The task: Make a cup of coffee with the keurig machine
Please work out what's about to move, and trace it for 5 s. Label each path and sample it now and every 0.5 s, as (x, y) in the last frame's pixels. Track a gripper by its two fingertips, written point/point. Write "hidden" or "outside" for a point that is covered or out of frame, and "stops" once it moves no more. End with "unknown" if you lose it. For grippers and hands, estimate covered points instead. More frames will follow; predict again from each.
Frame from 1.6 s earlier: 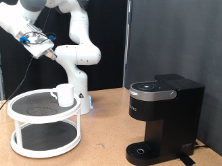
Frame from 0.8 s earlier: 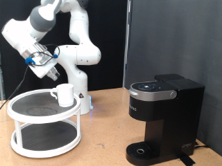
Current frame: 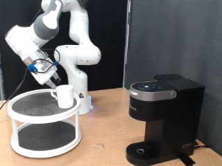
white mug: (65, 96) (65, 96) (65, 96) (65, 96) (65, 96) (65, 96) (65, 96) (65, 96) (66, 94) (66, 91) (67, 88)
gripper: (59, 83)/(56, 88) (61, 80)/(58, 85) (59, 75)/(55, 79) (55, 76)/(48, 78) (55, 78)/(49, 82) (54, 80)/(47, 83) (54, 85)/(48, 89) (55, 89)/(51, 93) (52, 93)/(52, 94) (51, 95)/(51, 95) (53, 90)/(53, 90)

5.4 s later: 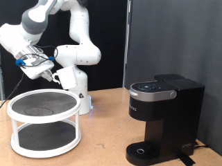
white mug: (66, 78) (68, 77) (82, 82) (93, 87) (99, 98) (105, 113) (114, 124) (126, 128) (134, 133) (137, 137) (136, 139)
gripper: (53, 81)/(53, 81) (54, 79)/(54, 79) (66, 82)/(66, 82) (81, 86)/(81, 86) (83, 92)/(83, 92) (89, 108)/(89, 108) (100, 118)/(100, 118) (114, 121)/(114, 121) (120, 125)/(120, 125) (124, 128)/(124, 128) (126, 128)/(126, 128)

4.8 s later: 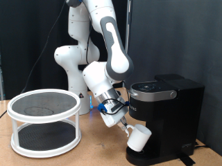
white mug: (138, 137) (133, 141) (131, 141) (131, 141) (133, 140) stops
gripper: (125, 128)/(125, 128) (127, 129)/(126, 130) (127, 129)/(123, 135) (128, 128)/(123, 135) (130, 123)/(126, 130) (115, 123)/(109, 130) (114, 124)/(109, 132) (119, 126)/(113, 133) (122, 131)/(117, 139) (127, 128)/(123, 137) (127, 128)/(125, 137)

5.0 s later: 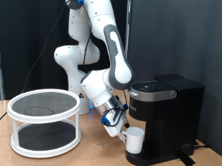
gripper: (127, 128)/(125, 137) (129, 127)/(126, 136) (131, 127)/(128, 136) (122, 127)/(118, 137) (111, 126)/(106, 135) (112, 123)/(109, 132) (117, 122)/(115, 131) (120, 122)/(118, 131) (123, 125)/(120, 134) (126, 125)/(124, 135) (128, 125)/(127, 134)

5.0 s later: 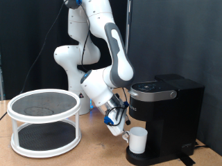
gripper: (128, 125)/(127, 134) (127, 126)/(124, 135) (112, 126)/(108, 135) (119, 115)/(118, 124) (122, 100)/(123, 109) (123, 94)/(124, 101) (125, 77)/(128, 83) (126, 61)/(128, 65) (130, 59)/(133, 60) (133, 59)/(140, 55) (132, 58)/(142, 55)

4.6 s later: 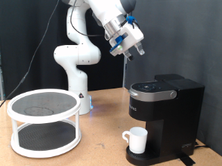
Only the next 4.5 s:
gripper: (133, 59)/(141, 55) (133, 57)/(144, 54) (138, 53)/(152, 52) (138, 58)/(153, 58) (137, 67)/(152, 69) (140, 74)/(149, 76) (143, 79)/(144, 79) (145, 85)/(145, 85) (147, 84)/(147, 84) (148, 85)/(148, 85)

